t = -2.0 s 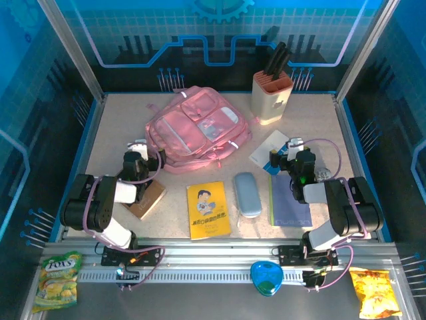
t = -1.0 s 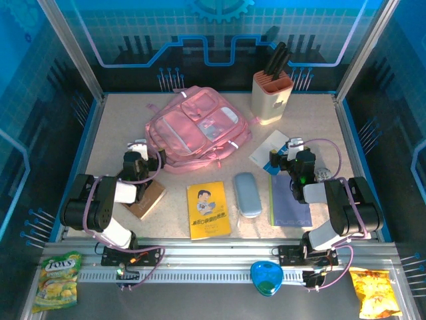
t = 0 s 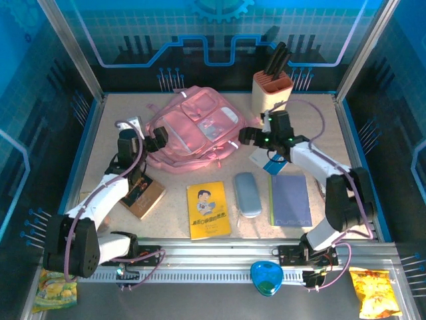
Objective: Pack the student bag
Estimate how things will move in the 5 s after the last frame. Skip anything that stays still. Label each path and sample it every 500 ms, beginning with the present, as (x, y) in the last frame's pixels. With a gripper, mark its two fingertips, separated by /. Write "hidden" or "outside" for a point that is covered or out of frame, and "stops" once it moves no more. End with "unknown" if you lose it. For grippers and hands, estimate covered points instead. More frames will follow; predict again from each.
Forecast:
pink backpack: (197, 129) (197, 129) (197, 129) (208, 126) (205, 124) (203, 123) (202, 123) (202, 123) (201, 123) (200, 126) (199, 127)
robot's left gripper: (140, 136)/(161, 129) (165, 155)/(184, 148) (176, 167)/(192, 159) (180, 157)/(197, 149) (194, 163)/(211, 163) (210, 165)/(220, 167) (211, 159)/(218, 160) (211, 157)/(216, 158) (211, 158)/(211, 158) (184, 163)/(184, 163) (191, 166)/(192, 166)
robot's right gripper: (242, 136)/(261, 139) (230, 146)/(241, 153) (232, 148)/(234, 150) (239, 154)/(239, 155) (234, 149)/(235, 150) (232, 146)/(232, 147) (231, 146)/(231, 146) (230, 146)/(231, 146) (230, 145)/(231, 146) (230, 146)/(230, 147) (229, 137)/(236, 143)

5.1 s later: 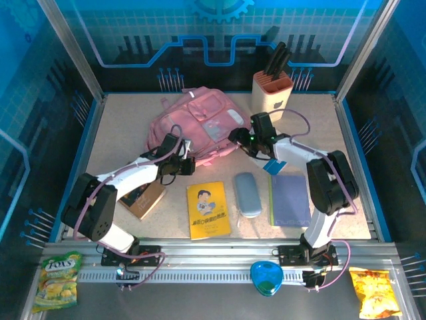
robot's left gripper: (193, 167)/(193, 167) (197, 170)/(197, 170) (197, 170)/(197, 170) (180, 169)/(181, 169) (193, 170)/(193, 170) (205, 172)/(205, 172) (202, 171)/(202, 171) (182, 169)/(182, 169) (195, 167)/(195, 167) (219, 166)/(219, 166) (218, 167)/(219, 167)
robot's right gripper: (230, 139)/(240, 147) (215, 153)/(225, 163) (214, 156)/(217, 159) (215, 149)/(216, 150) (219, 141)/(228, 147) (212, 152)/(223, 160) (217, 158)/(218, 159) (220, 146)/(220, 147) (226, 141)/(234, 147) (229, 151)/(240, 161) (228, 155)/(235, 161)

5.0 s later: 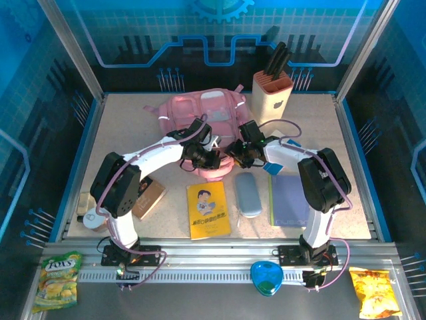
robot's left gripper: (218, 167)/(219, 167) (206, 169)/(206, 169) (183, 166)/(183, 166) (173, 151)/(173, 151) (170, 147)/(170, 147) (166, 139)/(167, 139) (159, 134)/(166, 136) (148, 133)/(160, 129) (172, 169)/(184, 162) (178, 198)/(191, 189) (183, 202)/(197, 192)
robot's right gripper: (228, 154)/(235, 161) (239, 155)/(240, 155) (242, 152)/(243, 153) (241, 149)/(243, 150) (241, 148)/(243, 149) (241, 148)/(242, 148) (238, 147)/(239, 148) (224, 142)/(236, 146) (214, 175)/(228, 174) (211, 191)/(222, 191) (210, 178)/(219, 179)

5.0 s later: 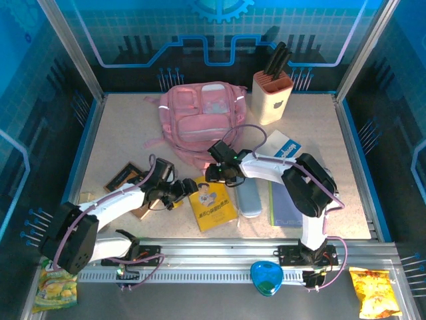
yellow book: (210, 202) (210, 202) (210, 202) (212, 202) (212, 199) (207, 190) (195, 154) (196, 132) (196, 129) (211, 130) (245, 132)
robot's left gripper: (183, 202)/(197, 192) (186, 203)/(199, 194) (188, 203)/(199, 194) (192, 201)/(202, 193) (198, 195)/(202, 191) (195, 187)/(196, 185) (181, 148)/(182, 147) (184, 130)/(184, 128) (184, 127)/(185, 125) (182, 140)/(187, 130) (187, 133)/(208, 131)
robot's right gripper: (210, 178)/(219, 179) (212, 183)/(221, 183) (212, 183)/(221, 183) (212, 183)/(221, 183) (212, 182)/(220, 182) (218, 181)/(230, 181) (226, 154)/(239, 161) (216, 143)/(222, 156) (213, 140)/(214, 149) (220, 142)/(221, 143) (257, 139)/(258, 140)

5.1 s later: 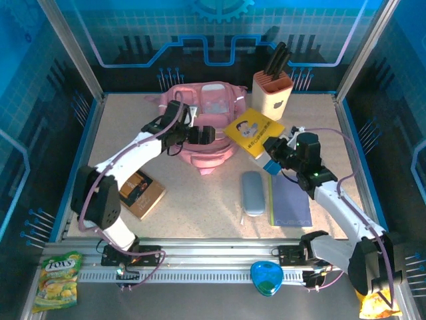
pink backpack: (203, 125) (203, 125) (203, 125) (203, 125) (204, 125) (206, 129) (207, 132) (207, 133) (206, 134) (194, 136) (190, 137)
yellow book: (254, 132) (262, 142) (263, 143) (264, 143) (267, 144) (250, 143) (232, 140) (215, 136) (198, 132) hidden hidden
robot's left gripper: (191, 134)/(212, 135) (193, 133)/(205, 141) (196, 134)/(203, 143) (199, 137)/(202, 140) (202, 128)/(202, 129) (205, 115)/(205, 115) (208, 109)/(208, 110) (208, 109)/(208, 109) (203, 109)/(203, 109) (181, 123)/(191, 127) (190, 122)/(211, 127)
robot's right gripper: (264, 142)/(265, 143) (271, 150)/(272, 152) (271, 150)/(272, 152) (272, 151)/(273, 153) (275, 152)/(277, 153) (266, 149)/(267, 151) (239, 136)/(240, 137) (222, 129)/(223, 131) (206, 138)/(215, 147) (239, 141)/(255, 150) (259, 145)/(273, 152)

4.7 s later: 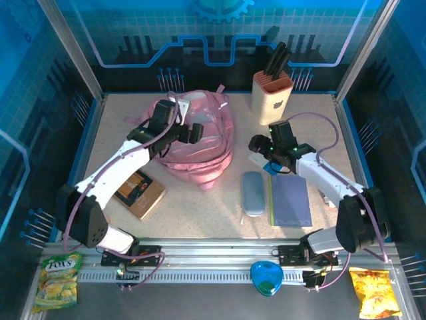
white and blue book: (275, 153) (274, 153) (267, 154) (266, 155) (266, 155) (266, 155) (267, 154) (268, 152) (247, 141) (220, 128) (204, 120)
robot's left gripper: (176, 123)/(199, 129) (196, 128)/(216, 131) (213, 134)/(229, 134) (237, 145)/(248, 145) (245, 153)/(254, 153) (245, 156)/(254, 156) (249, 158)/(257, 158) (256, 158)/(257, 158) (243, 143)/(244, 143) (208, 136)/(209, 136) (206, 128)/(206, 128)
robot's right gripper: (254, 145)/(270, 153) (254, 141)/(267, 147) (245, 148)/(256, 151) (258, 151)/(268, 154) (266, 157)/(276, 163) (266, 158)/(276, 164) (266, 158)/(276, 163) (267, 158)/(276, 163) (267, 146)/(277, 153) (240, 146)/(248, 159) (225, 132)/(228, 146)

